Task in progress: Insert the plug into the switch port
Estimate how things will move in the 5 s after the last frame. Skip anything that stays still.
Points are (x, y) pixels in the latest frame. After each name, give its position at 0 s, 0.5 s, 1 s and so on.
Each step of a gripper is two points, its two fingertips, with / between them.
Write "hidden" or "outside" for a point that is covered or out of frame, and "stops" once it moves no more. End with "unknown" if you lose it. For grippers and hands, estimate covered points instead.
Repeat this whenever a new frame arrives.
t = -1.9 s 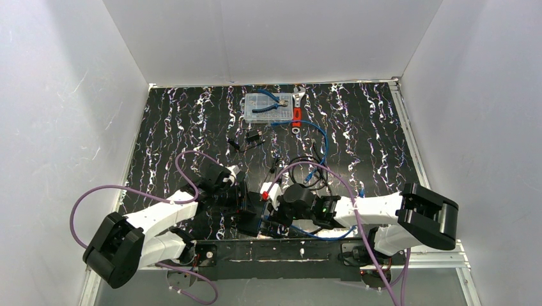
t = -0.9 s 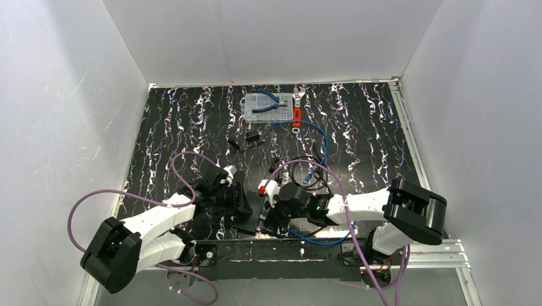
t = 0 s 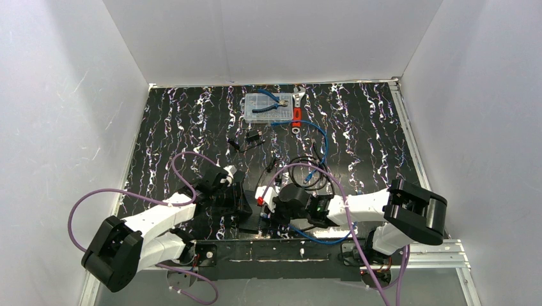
robot's left gripper: (244, 213)/(252, 212) (245, 213)/(253, 212) (246, 214)/(252, 213) (246, 212)/(252, 211) (247, 205)/(252, 204) (246, 203)/(250, 202) (244, 204)/(249, 203) (243, 208)/(251, 206) (239, 215)/(256, 212) (232, 210)/(252, 207) (226, 207)/(246, 204)
robot's right gripper: (266, 217)/(266, 217) (264, 222)/(264, 222) (264, 221)/(265, 220) (263, 220)/(263, 220) (260, 217)/(260, 217) (260, 213)/(260, 213) (261, 209)/(261, 209) (262, 206)/(262, 206) (262, 208)/(262, 208) (271, 214)/(272, 212) (273, 177)/(284, 168)

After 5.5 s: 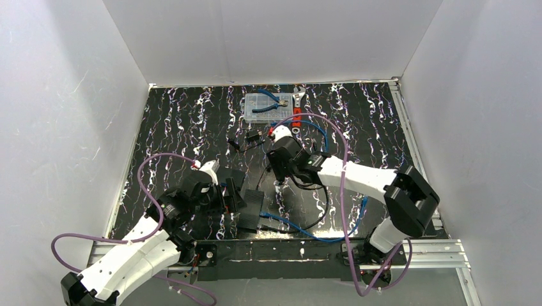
black network switch: (251, 210) (251, 210) (251, 210) (254, 207) (265, 195) (285, 176) (315, 157) (343, 148) (359, 147) stops
blue ethernet cable: (320, 225) (320, 225) (320, 225) (322, 225) (326, 225) (333, 222) (340, 216) (347, 211) (351, 208) stops
blue ethernet cable: (310, 143) (310, 143) (310, 143) (310, 143) (310, 143) (310, 143) (313, 141) (322, 139) (330, 137) stops
coiled black cable: (307, 172) (307, 172) (307, 172) (307, 172) (308, 172) (316, 172) (331, 171) (349, 168) (361, 167) stops
black ethernet cable: (305, 210) (305, 210) (305, 210) (306, 210) (310, 208) (322, 200) (343, 196) (360, 195) (370, 194) stops
black power adapter with thin cord: (271, 165) (271, 165) (271, 165) (279, 161) (301, 152) (330, 142) (361, 134) (382, 129) (390, 128) (390, 140) (401, 151)
robot's right gripper: (275, 169)/(289, 163) (274, 174)/(286, 169) (277, 173)/(282, 171) (280, 165)/(287, 163) (301, 149)/(308, 148) (327, 136)/(335, 135) (362, 124)/(370, 126) (396, 114)/(404, 117) (393, 118)/(400, 121) (382, 131)/(391, 135) (374, 132)/(389, 139)

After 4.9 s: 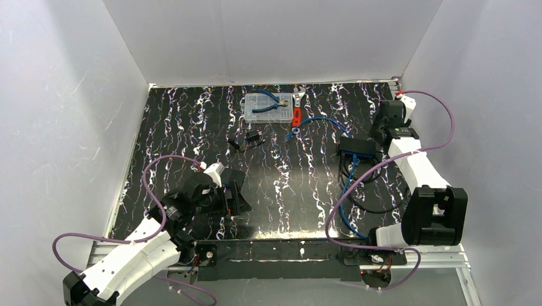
black network switch: (357, 148) (357, 148) (357, 148) (357, 148) (357, 148) (357, 148) (356, 148) (354, 148) (351, 147) (348, 147) (346, 147)
blue ethernet cable: (351, 208) (351, 208) (351, 208) (351, 208) (351, 208) (350, 208) (349, 208) (347, 207) (345, 207) (341, 206) (338, 205)
black ethernet cable: (370, 194) (370, 194) (370, 194) (370, 194) (370, 194) (370, 194) (368, 193) (366, 193) (363, 192) (359, 191) (357, 191)
black power adapter with thin cord: (398, 149) (411, 159) (421, 167) (421, 167) (421, 167) (421, 167) (421, 167) (421, 167) hidden hidden (421, 167)
robot's right gripper: (377, 132)/(391, 139) (362, 130)/(377, 136) (334, 145)/(348, 147) (328, 160)/(339, 161) (343, 165)/(354, 169) (359, 176)/(368, 182) (357, 181)/(367, 186) (349, 174)/(360, 178) (344, 173)/(356, 176) (338, 171)/(350, 171) (340, 169)/(340, 169)

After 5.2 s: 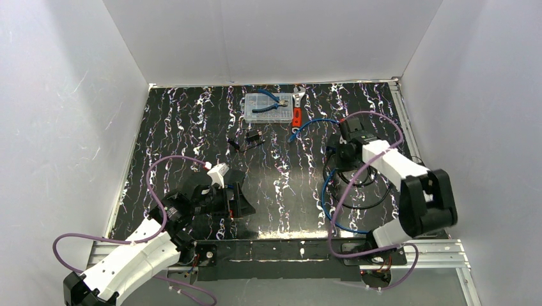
coiled black cable: (357, 169) (357, 169) (357, 169) (357, 170) (355, 174) (352, 177) (351, 176) (357, 168) (365, 144) (347, 101) (308, 132)
robot's right gripper: (338, 170)/(338, 170) (336, 173)/(344, 174) (344, 175)/(358, 178) (341, 177)/(354, 179) (338, 181)/(345, 182) (338, 183)/(338, 183) (338, 173)/(338, 173) (347, 154)/(347, 154) (354, 128)/(354, 128) (352, 94)/(352, 94) (311, 122)/(311, 122)

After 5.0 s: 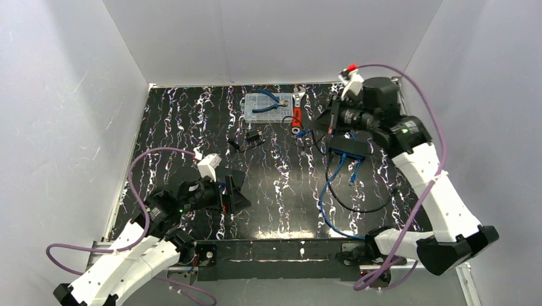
coiled black cable: (306, 134) (311, 166) (307, 172) stops
black power adapter with thin cord: (248, 141) (248, 141) (248, 141) (248, 141) (248, 141) (248, 141) (248, 141) (247, 142) (249, 144) (256, 146) (263, 148)
robot's left gripper: (233, 201)/(251, 203) (219, 194)/(240, 197) (215, 192)/(238, 193) (210, 188)/(234, 188) (202, 181)/(226, 175) (197, 179)/(220, 171) (200, 180)/(222, 172) (201, 180)/(223, 172) (202, 180)/(224, 173) (212, 180)/(232, 175) (224, 184)/(240, 182)
robot's right gripper: (309, 125)/(309, 125) (301, 158)/(301, 158) (295, 165)/(306, 162) (274, 152)/(288, 145) (252, 147)/(264, 141) (234, 148)/(245, 143) (226, 142)/(238, 135) (226, 145)/(234, 140) (230, 141)/(230, 141) (240, 137)/(240, 137) (254, 133)/(254, 133)

